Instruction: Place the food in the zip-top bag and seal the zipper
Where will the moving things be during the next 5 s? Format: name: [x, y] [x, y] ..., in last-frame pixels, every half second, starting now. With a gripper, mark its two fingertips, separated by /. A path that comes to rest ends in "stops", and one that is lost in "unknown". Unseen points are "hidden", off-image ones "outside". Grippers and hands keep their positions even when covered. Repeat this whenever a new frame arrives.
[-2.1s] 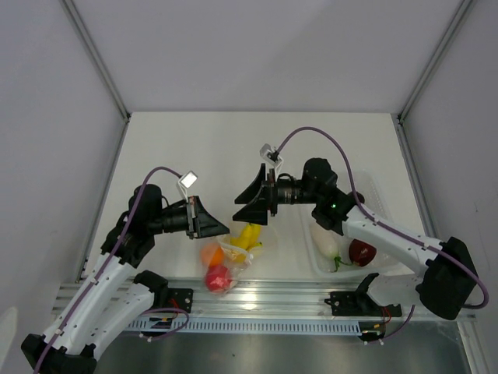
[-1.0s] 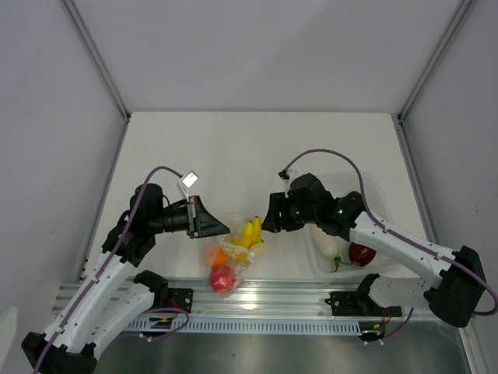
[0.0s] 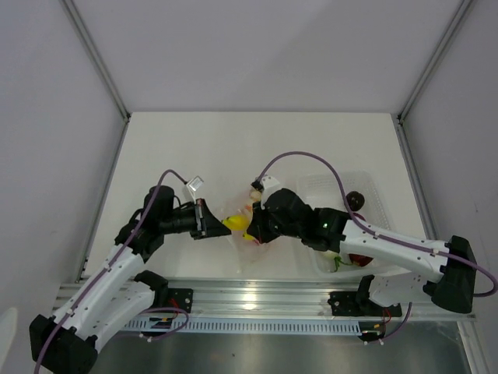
clear zip-top bag: [246, 228] [239, 230] [235, 229] [236, 228] [235, 229] [239, 227] [242, 225] [243, 228] [240, 234] stops
yellow banana bunch: [244, 227] [238, 224] [238, 224] [238, 224] [238, 228] [245, 228] [248, 226] [248, 230] [243, 235] stops
orange: [251, 213] [233, 220] [227, 220] [226, 221] [219, 227] [233, 220] [234, 220] [233, 231] [221, 243] [215, 241] [217, 241]
bright red round fruit: [258, 235] [247, 248] [238, 248] [229, 246] [226, 247] [241, 238] [243, 238] [243, 251] [231, 264] [224, 264] [225, 266]
robot's left gripper: [230, 231]/[230, 231] [227, 225]/[227, 225] [224, 222]/[224, 222] [226, 229]/[226, 229] [228, 229]/[228, 229] [229, 231]/[229, 231] [226, 227]/[226, 227] [230, 230]/[230, 230] [230, 227]/[230, 227] stops
robot's right gripper: [247, 230]/[247, 230] [248, 218]/[248, 218] [252, 213]/[252, 213] [257, 216]/[257, 216] [255, 211]/[255, 211] [255, 214]/[255, 214] [257, 204]/[257, 204] [254, 204]/[262, 203] [259, 202]/[281, 198] [320, 207]/[346, 215] [315, 240]/[340, 247]

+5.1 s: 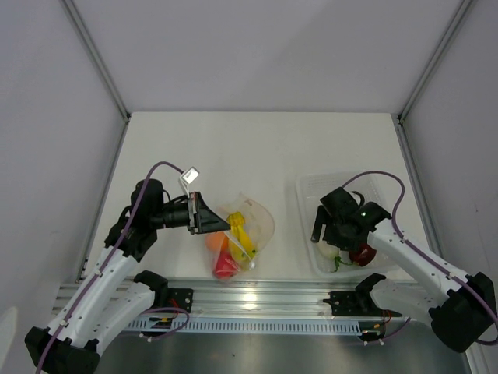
clear zip-top bag: [240, 236] [240, 236] [240, 236] [240, 236] [238, 237] [237, 240] [237, 242] stops
yellow banana bunch: [241, 237] [241, 237] [241, 237] [241, 237] [241, 239] [240, 242] [239, 245] [239, 247] [239, 245] stops
white radish with green leaves: [327, 245] [323, 243] [322, 238] [323, 229] [290, 216] [266, 224] [254, 231] [243, 236] [238, 233] [239, 236] [240, 239]
robot's left gripper: [230, 226]/[230, 226] [230, 226]/[230, 226] [230, 226]/[230, 226] [230, 226]/[230, 226] [229, 228]/[229, 228] [229, 229]/[229, 229] [229, 232]/[229, 232] [231, 237]/[231, 237] stops
robot's right gripper: [315, 240]/[340, 247] [311, 241]/[335, 246] [315, 238]/[331, 241] [317, 229]/[333, 233] [289, 215]/[301, 219] [246, 230]/[258, 233] [248, 241]/[262, 246] [235, 229]/[249, 238] [228, 225]/[242, 233] [226, 230]/[250, 236] [249, 222]/[268, 221]

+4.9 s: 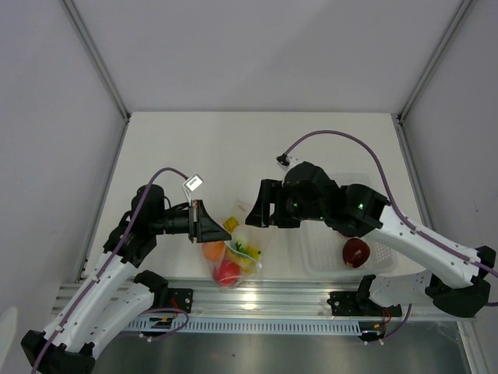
clear zip-top bag: [235, 245] [235, 245] [237, 244] [251, 230] [244, 240] [245, 240] [220, 236] [240, 242] stops
yellow banana bunch: [242, 245] [242, 245] [245, 243] [267, 234] [252, 241] [251, 248] [220, 246] [245, 240] stops
orange: [214, 250] [214, 250] [214, 250] hidden [237, 235] hidden [189, 237] hidden hidden hidden hidden
bright red round fruit: [226, 273] [226, 273] [231, 271] [268, 250] [247, 267] [251, 269] [201, 265] [241, 273] [235, 271] stops
white radish with green leaves: [240, 239] [241, 240] [242, 239] [248, 235] [242, 237] [240, 241] [202, 245] [233, 240] [231, 238] stops
robot's right gripper: [247, 221]/[266, 221] [267, 220]/[289, 218] [271, 227]/[274, 227] [248, 216]/[248, 216] [252, 229]/[252, 229] [255, 225]/[255, 225] [250, 224]/[250, 224] [248, 224]/[248, 224] [253, 226]/[265, 225] [289, 201]/[319, 206] [354, 200]/[379, 221]

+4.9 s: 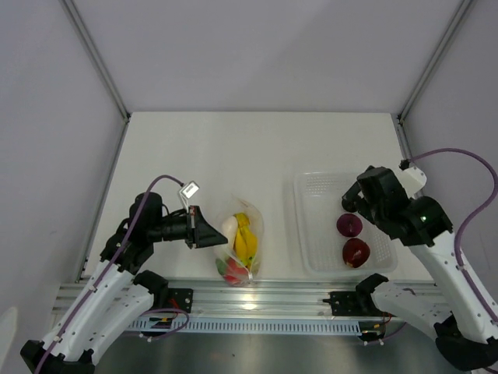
dark red apple: [356, 252] [356, 252] [356, 252] [355, 252] [345, 246] [291, 220] [256, 212] [242, 218] [244, 230] stops
robot's right gripper: [350, 194]/[377, 214] [355, 222]/[375, 246] [352, 239]/[369, 263] [350, 239]/[366, 262] [350, 237]/[363, 256] [310, 205]/[329, 215] [230, 215]/[253, 208] [230, 218]/[253, 211] [230, 213]/[260, 206] [309, 189]/[339, 199] [350, 214]/[373, 233]

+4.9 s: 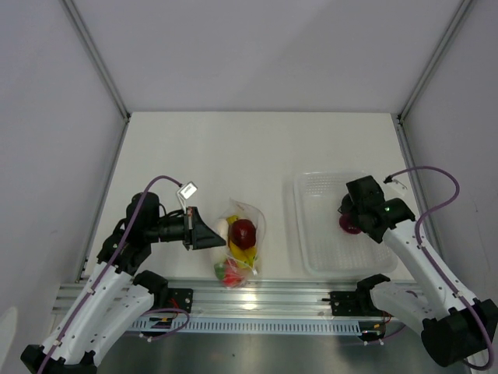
purple onion: [352, 223] [352, 223] [352, 223] [352, 218] [284, 213] [247, 220] [232, 238] [230, 247] stops
robot's right gripper: [348, 212]/[372, 230] [343, 214]/[365, 232] [342, 216]/[362, 231] [343, 211]/[361, 226] [279, 206]/[297, 204] [229, 233]/[248, 221] [224, 235]/[247, 221] [248, 214]/[277, 206] [320, 185]/[349, 196] [341, 190]/[367, 204] [346, 194]/[370, 210]

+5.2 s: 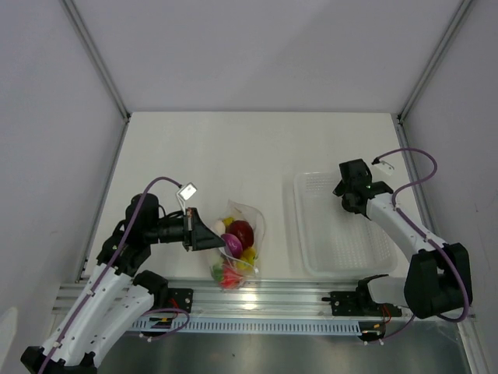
small dark passion fruit: [352, 202] [350, 201] [339, 197] [282, 193] [239, 215] [227, 225] [227, 230] [233, 238] hidden hidden [244, 233]
robot's right gripper: [345, 193]/[368, 209] [340, 195]/[361, 209] [340, 196]/[353, 203] [271, 199]/[286, 196] [228, 227]/[243, 220] [215, 228]/[231, 220] [218, 235]/[235, 226] [228, 240]/[245, 231] [228, 228]/[245, 221] [220, 234]/[248, 220] [240, 262]/[266, 245]

